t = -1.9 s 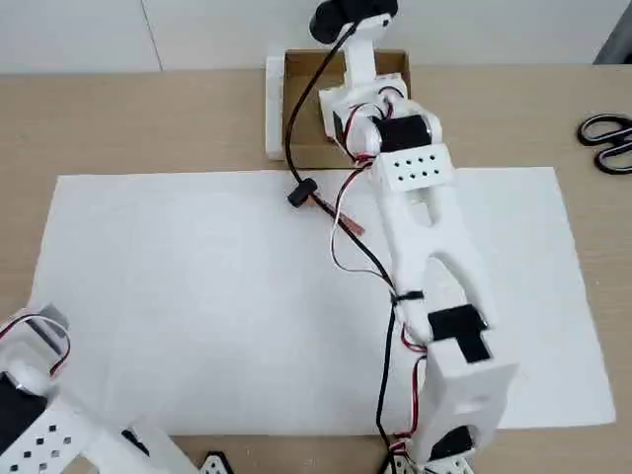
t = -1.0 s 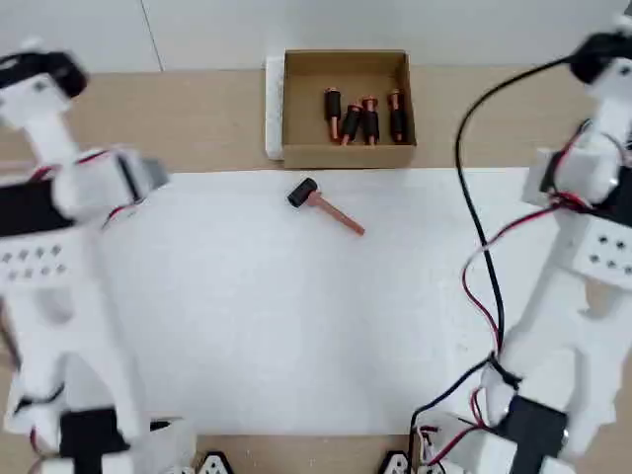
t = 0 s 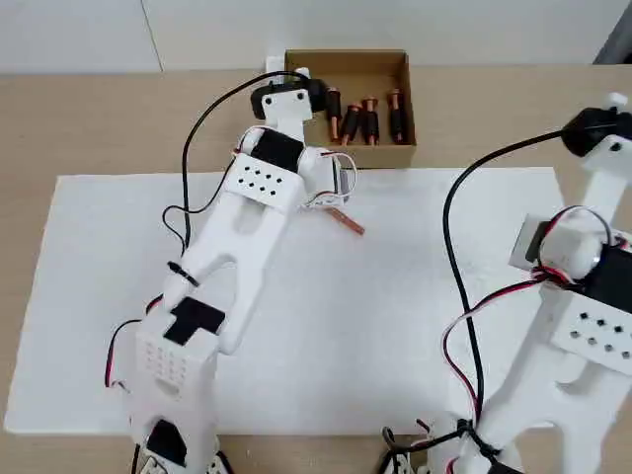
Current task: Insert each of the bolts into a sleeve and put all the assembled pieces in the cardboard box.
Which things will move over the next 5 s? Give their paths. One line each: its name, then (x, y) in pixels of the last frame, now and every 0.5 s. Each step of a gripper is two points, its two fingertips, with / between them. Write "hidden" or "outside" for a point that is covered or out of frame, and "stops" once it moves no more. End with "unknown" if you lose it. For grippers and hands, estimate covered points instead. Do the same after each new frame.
copper-colored bolt: (335, 212) (335, 212) (330, 216) (325, 220) (331, 220) (287, 147) (249, 174) (216, 208) (147, 240) hidden hidden
left gripper: (308, 196)/(346, 198) (309, 208)/(337, 199) (312, 207)/(332, 201) (315, 206)/(327, 203) (323, 207)/(335, 206) (280, 133)/(293, 133) (249, 157)/(261, 162) (220, 189)/(232, 197) (145, 222)/(158, 226) (91, 243)/(103, 244) (71, 259)/(83, 258)
right gripper: (521, 244)/(565, 258) (521, 244)/(565, 258) (515, 244)/(559, 257) (510, 244)/(554, 256) (507, 243)/(552, 254) (495, 238)/(540, 246) (443, 246)/(489, 247) (382, 219)/(428, 209) (321, 182)/(363, 170) (296, 174)/(334, 162) (293, 179)/(329, 164)

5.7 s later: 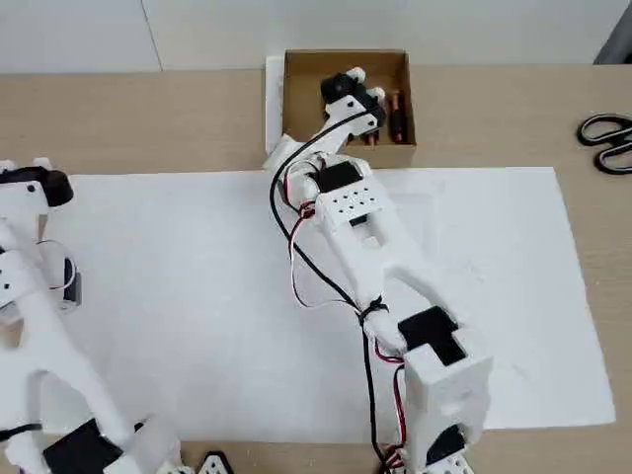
copper-colored bolt: hidden hidden hidden hidden hidden hidden (118, 263) (115, 257) (166, 252) (183, 239) (197, 229)
black cylindrical sleeve: hidden hidden hidden hidden (317, 168) hidden hidden (379, 213) (381, 217) (381, 215) (377, 209)
left gripper: (42, 280)/(55, 277) (42, 280)/(55, 277) (42, 280)/(55, 277) (42, 280)/(55, 277) (47, 281)/(60, 278) (71, 259)/(83, 256) (113, 243)/(125, 243) (108, 233)/(120, 233) (164, 230)/(178, 233) (179, 216)/(193, 218) (192, 205)/(205, 206)
right gripper: (289, 187)/(321, 166) (293, 195)/(321, 175) (297, 204)/(322, 184) (302, 189)/(320, 196) (308, 165)/(324, 180) (310, 150)/(327, 159) (327, 155)/(347, 151) (365, 208)/(389, 203) (368, 210)/(391, 206) (369, 208)/(391, 203) (366, 203)/(387, 197)

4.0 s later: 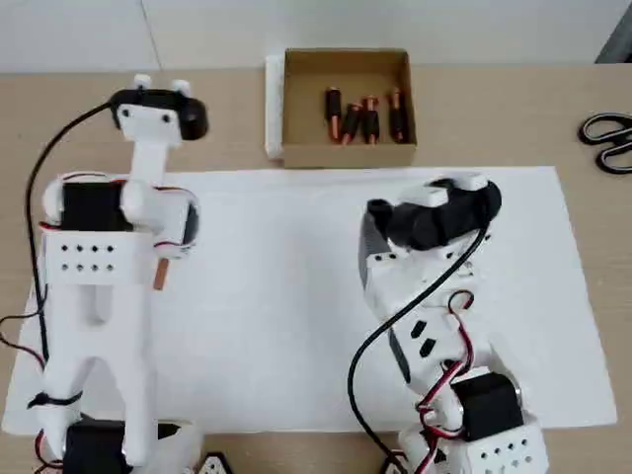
copper-colored bolt: (166, 252) (183, 239) (197, 229) (199, 217) (275, 154) (316, 122) (291, 118) (311, 136) (331, 153) (330, 160) (330, 168)
black cylindrical sleeve: (381, 217) (381, 215) (377, 209) (346, 212) (340, 213) (338, 220) stops
left gripper: (164, 230)/(178, 233) (179, 216)/(193, 218) (192, 205)/(205, 206) (192, 188)/(205, 187) (266, 142)/(282, 142) (306, 113)/(324, 115) (281, 110)/(298, 108) (302, 127)/(319, 126) (322, 144)/(340, 144) (321, 152)/(339, 152) (321, 160)/(339, 161)
right gripper: (368, 210)/(391, 206) (369, 208)/(391, 203) (366, 203)/(387, 197) (335, 208)/(357, 199) (329, 209)/(351, 200) (327, 215)/(349, 206) stops

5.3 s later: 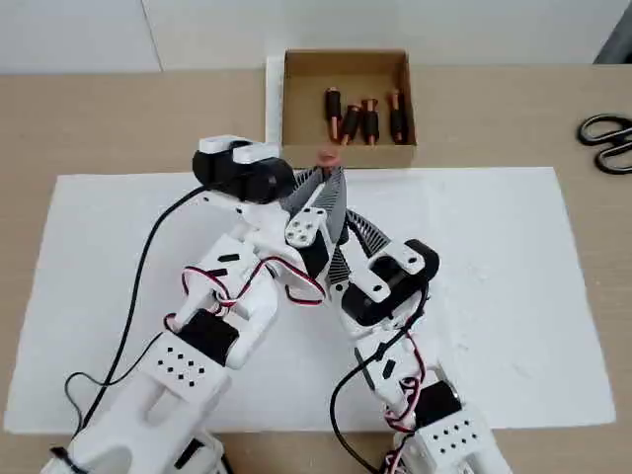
copper-colored bolt: (330, 174) (333, 188) (332, 201) (334, 213) (338, 226) (339, 226) (350, 221) hidden hidden hidden hidden
black cylindrical sleeve: (337, 225) (338, 225) (336, 225) (336, 225) (338, 226) (338, 225) (350, 220) hidden hidden hidden hidden
left gripper: (320, 165)/(339, 166) (323, 178)/(342, 178) (320, 190)/(340, 191) (320, 203)/(353, 210) (323, 217)/(389, 238) (238, 172)/(309, 182) (148, 168)/(218, 152) (109, 181)/(176, 174) (86, 192)/(152, 190) (88, 200)/(155, 200) (89, 202)/(155, 202)
right gripper: (325, 220)/(348, 210) (326, 220)/(350, 210) (325, 220)/(348, 210) (325, 220)/(347, 210) (326, 220)/(349, 210) (326, 219)/(349, 209) (337, 214)/(360, 206) (345, 119)/(367, 113) (342, 74)/(362, 69) (320, 104)/(338, 99) (310, 122)/(331, 116)

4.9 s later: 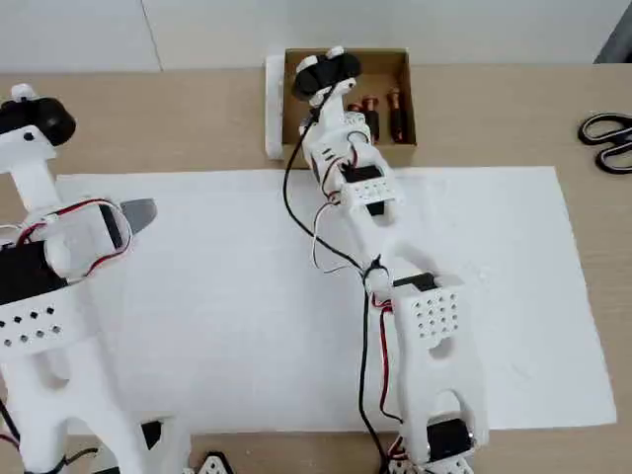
left gripper: (89, 201)/(155, 201) (90, 203)/(156, 204) (47, 166)/(126, 146) (27, 201)/(127, 182) (66, 267)/(165, 257) (99, 276)/(183, 267) (124, 278)/(184, 271) (147, 298)/(199, 293) (161, 310)/(209, 307) stops
right gripper: (311, 121)/(330, 117) (307, 122)/(337, 116) (306, 28)/(346, 18) (373, 97)/(439, 84) (445, 201)/(528, 193) (456, 233)/(515, 230) (449, 244)/(504, 245) (438, 269)/(489, 272) (431, 284)/(480, 289) stops

